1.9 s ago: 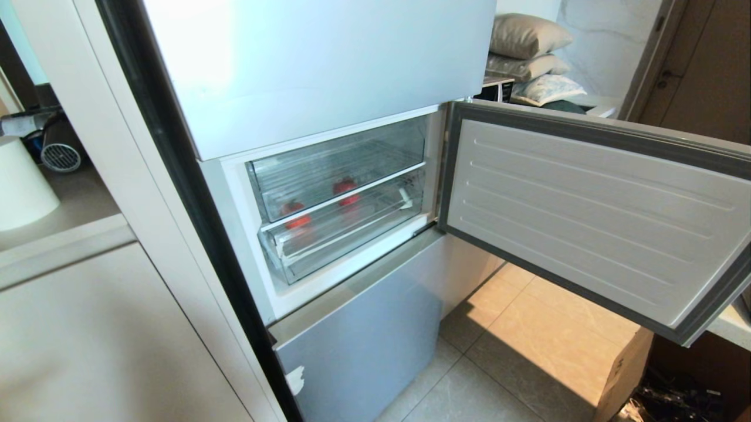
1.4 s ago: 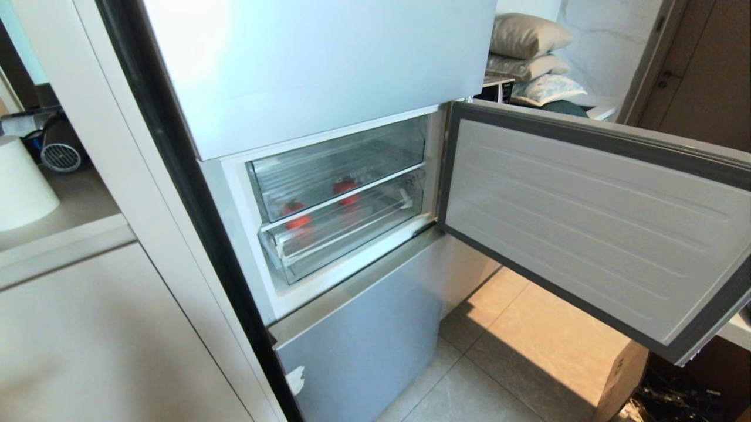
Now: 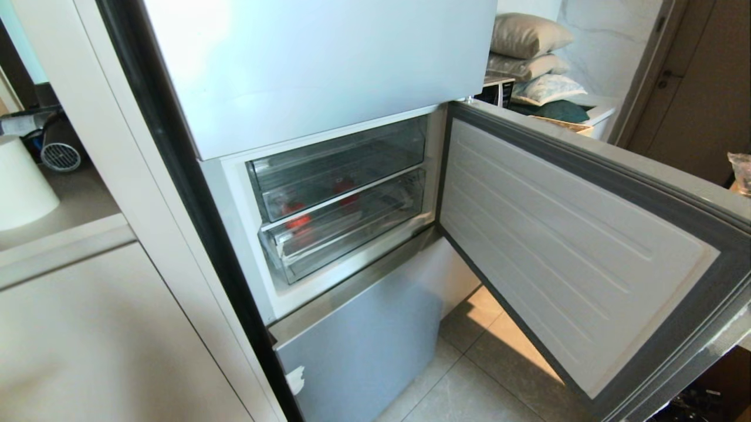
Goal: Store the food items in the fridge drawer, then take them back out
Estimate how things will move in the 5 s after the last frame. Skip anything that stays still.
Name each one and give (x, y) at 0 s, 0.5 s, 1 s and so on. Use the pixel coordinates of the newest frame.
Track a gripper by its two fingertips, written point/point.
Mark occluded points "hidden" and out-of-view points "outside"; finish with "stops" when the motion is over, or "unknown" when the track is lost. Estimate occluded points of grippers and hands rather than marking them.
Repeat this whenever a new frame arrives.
silver fridge door: (569, 240) (537, 250) (505, 260) (422, 248) (377, 239) (365, 230) (351, 217) stops
right gripper: outside outside (556, 212)/(560, 207) (459, 210)/(462, 206) (400, 219)/(404, 215) (375, 215)/(378, 211) (361, 194)/(364, 191) (385, 212)/(387, 209) outside outside outside

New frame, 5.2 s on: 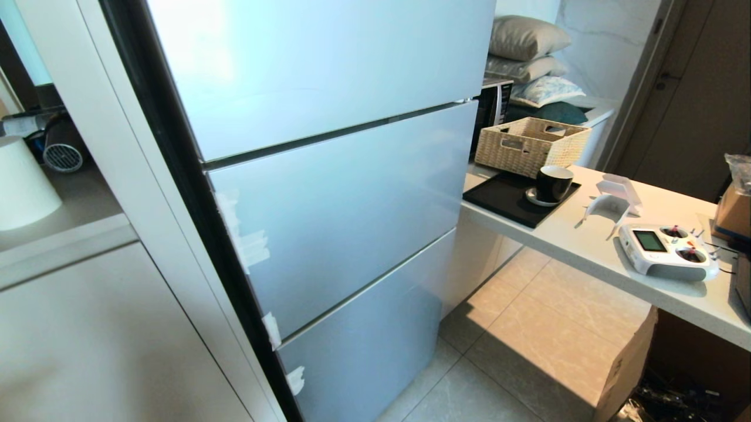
left gripper: outside outside outside outside (161, 302)/(165, 308) (182, 255)/(187, 261) (199, 228)/(203, 233) (209, 225)/(214, 230) (217, 231)/(222, 236) (226, 239)/(230, 243) (235, 247)/(238, 253)

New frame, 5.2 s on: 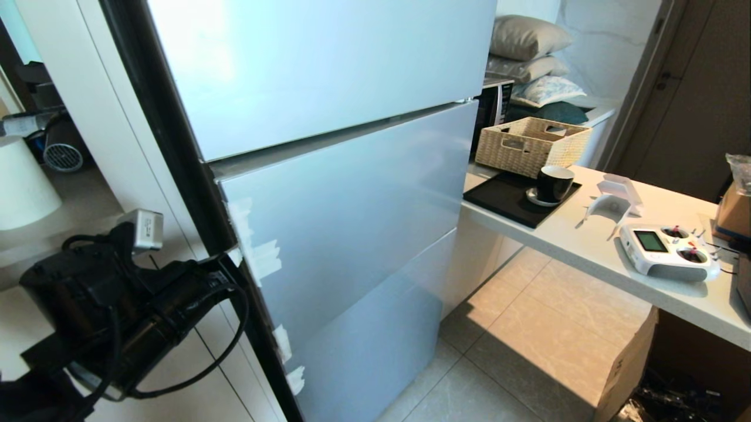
silver fridge door: (353, 220) (370, 233) (455, 252) (545, 250) (579, 224) (585, 211) (588, 215) (618, 225) (647, 235) (663, 240) hidden
clear plastic fridge drawer: hidden (344, 224) (344, 224) (344, 224) (344, 224) (344, 224) (347, 224) (372, 222) (396, 221) (447, 226) (527, 239)
small orange pumpkin: hidden hidden hidden (296, 216) (296, 216) (296, 216) (299, 215) (323, 213) (346, 211) (392, 213) (462, 221)
red apple: hidden hidden hidden (345, 192) (345, 192) (345, 192) (348, 192) (372, 192) (396, 192) (444, 198) (522, 210)
left gripper: (238, 251)/(242, 257) (271, 276)/(275, 282) (253, 294)/(258, 301) (149, 296)/(155, 303) outside outside outside outside outside outside outside

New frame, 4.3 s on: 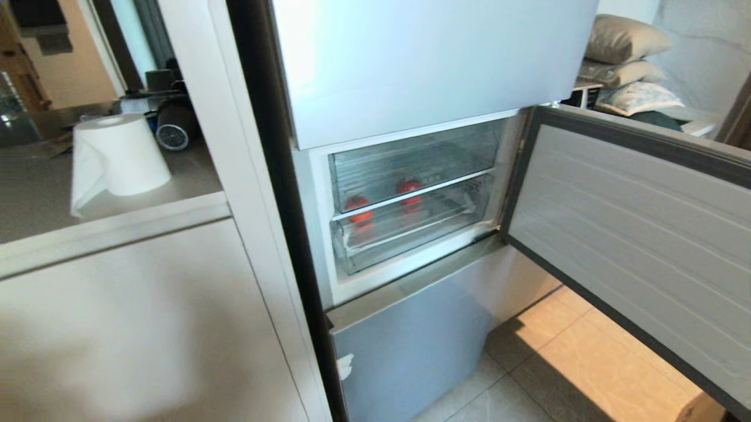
clear plastic fridge drawer: (410, 220) (490, 233) (570, 245) (644, 257) stops
small orange pumpkin: (359, 210) (429, 217) (499, 225) (564, 232) stops
red apple: (408, 192) (486, 204) (563, 216) (635, 227) stops
right gripper: outside outside outside outside outside (563, 299)/(568, 297) (553, 282)/(584, 282) (545, 268)/(593, 270) (541, 262)/(583, 265) (542, 260)/(576, 266) (544, 261)/(575, 270)

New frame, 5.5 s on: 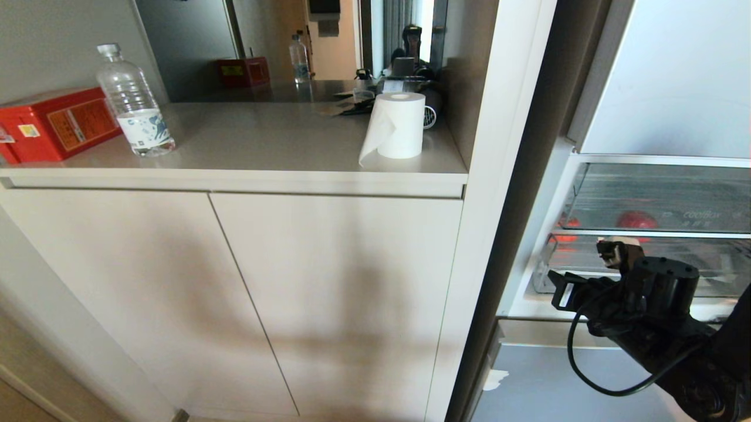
clear plastic fridge drawer: (644, 257) (644, 257) (644, 257) (644, 257) (644, 257) (650, 264) (657, 274) stops
small orange pumpkin: (564, 232) (564, 232) (564, 232) (564, 232) (564, 232) (570, 239) (579, 248) stops
red apple: (635, 227) (635, 227) (635, 227) (635, 227) (635, 227) (645, 236) (658, 247) stops
right gripper: (548, 272)/(583, 278) (537, 261)/(576, 266) (537, 256)/(574, 260) (538, 252)/(571, 255) (540, 257)/(570, 262) (563, 280)/(587, 284) (592, 310)/(612, 311) (655, 331)/(700, 332) (620, 278)/(633, 276) (593, 255)/(598, 253) (586, 257)/(590, 254)

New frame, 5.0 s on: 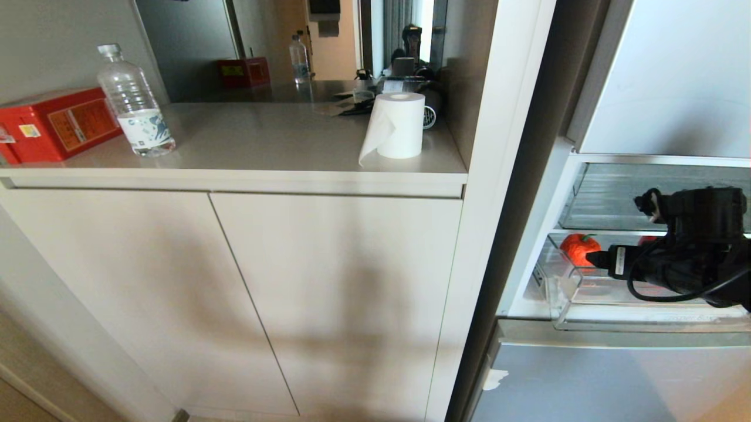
clear plastic fridge drawer: (658, 275) (671, 293) (686, 312) (698, 327) stops
small orange pumpkin: (580, 250) (595, 268) (612, 290) (626, 308) stops
red apple: (659, 249) (679, 265) (702, 286) (721, 304) (722, 306) (722, 306) (722, 306) (722, 307) (722, 307) (732, 297) (744, 286)
right gripper: (586, 257)/(590, 254) (614, 288)/(619, 285) (656, 314)/(660, 311) (674, 333)/(679, 330) (667, 278)/(671, 275) (671, 269)/(710, 247) (682, 279)/(724, 253) (684, 288)/(729, 270) (686, 298)/(734, 286) outside outside

